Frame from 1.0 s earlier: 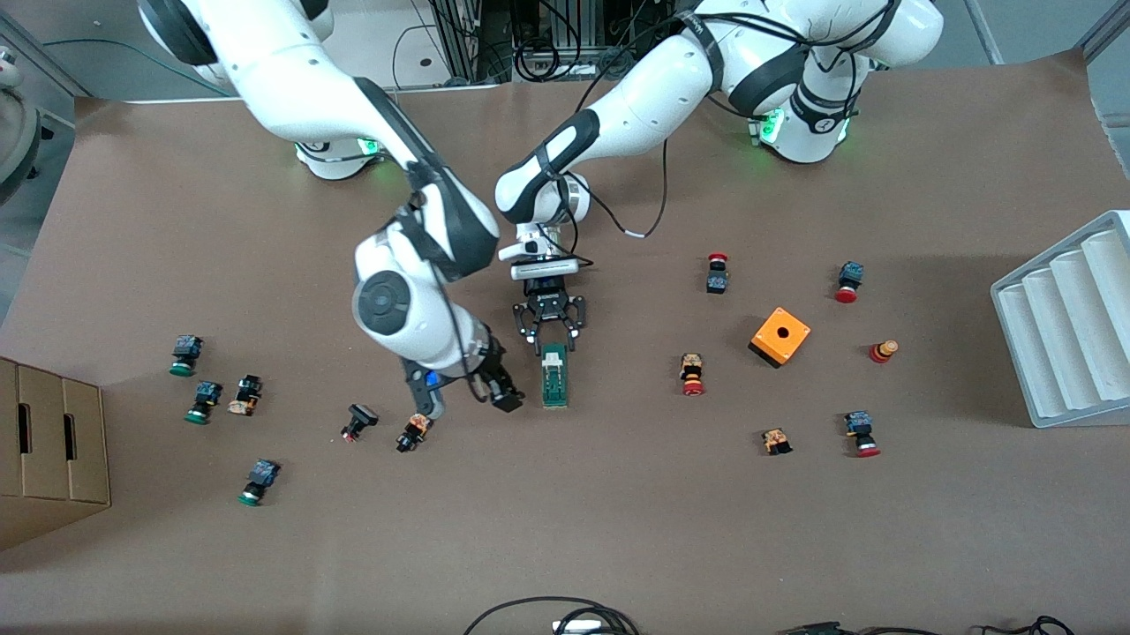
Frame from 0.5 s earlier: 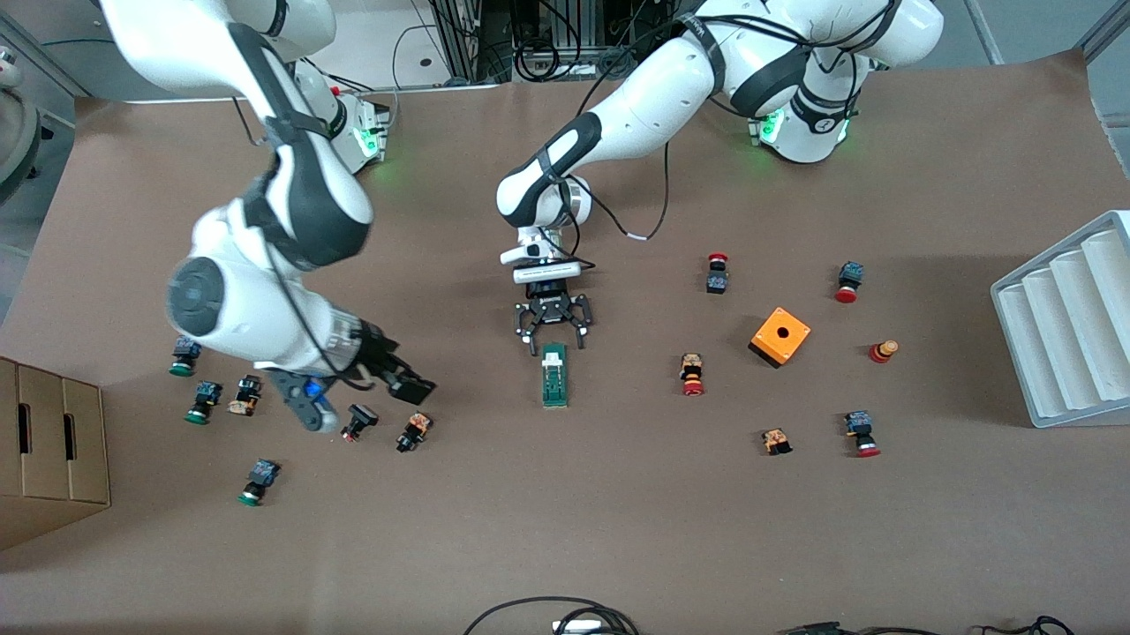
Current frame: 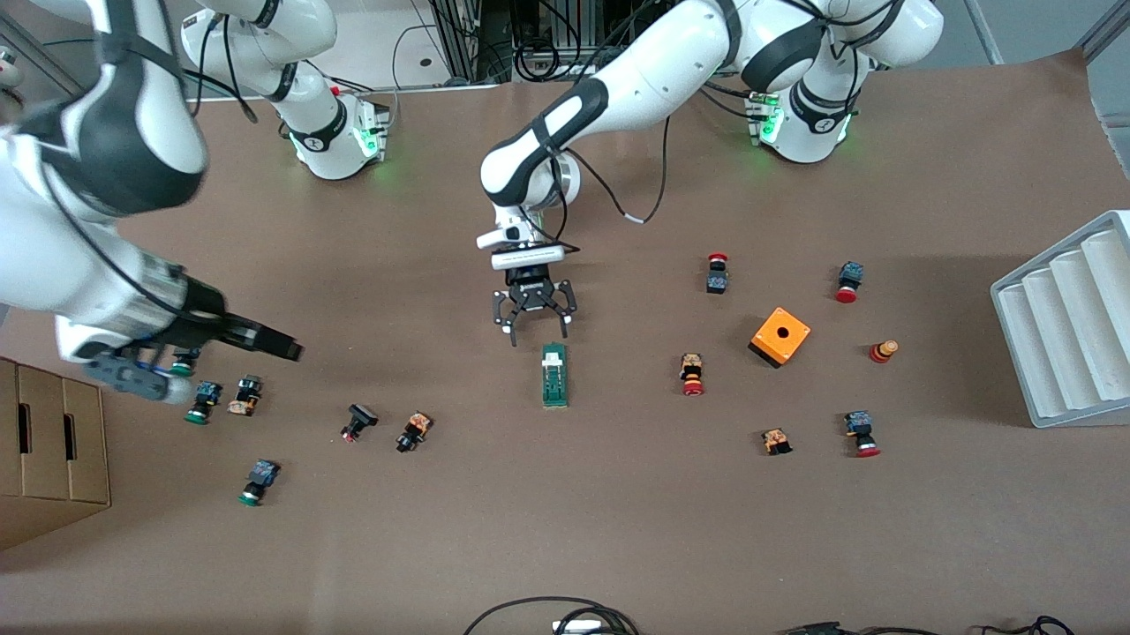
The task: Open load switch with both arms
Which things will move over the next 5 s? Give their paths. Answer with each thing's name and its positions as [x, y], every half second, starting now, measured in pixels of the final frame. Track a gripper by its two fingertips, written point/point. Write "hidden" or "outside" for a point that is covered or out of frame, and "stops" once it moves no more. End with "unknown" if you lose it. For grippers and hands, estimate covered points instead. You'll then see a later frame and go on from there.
robot's left gripper: [518, 351]/[565, 343] [502, 339]/[552, 331] [488, 324]/[540, 317] [502, 341]/[555, 334] [498, 323]/[551, 318] [505, 307]/[562, 304] [522, 301]/[584, 299] [561, 304]/[629, 304] [622, 305]/[695, 312] [683, 317]/[761, 323] [801, 346]/[877, 338]
robot's right gripper: [254, 340]/[302, 355] [121, 325]/[176, 323] [103, 331]/[163, 326] [101, 333]/[161, 328] [96, 334]/[157, 329] [88, 336]/[152, 330] stops

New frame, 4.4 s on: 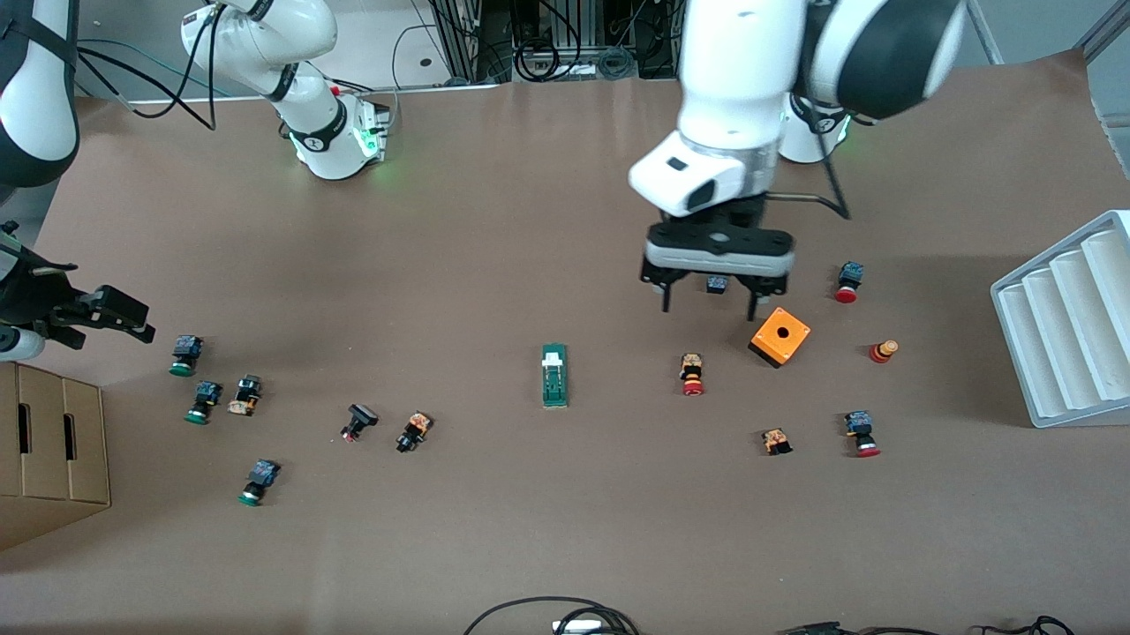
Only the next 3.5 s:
robot's left gripper: [668, 312]/[745, 319] [765, 338]/[842, 334] [928, 339]/[996, 318] [992, 285]/[1061, 267] [995, 282]/[1064, 265] [1016, 276]/[1088, 265] stops

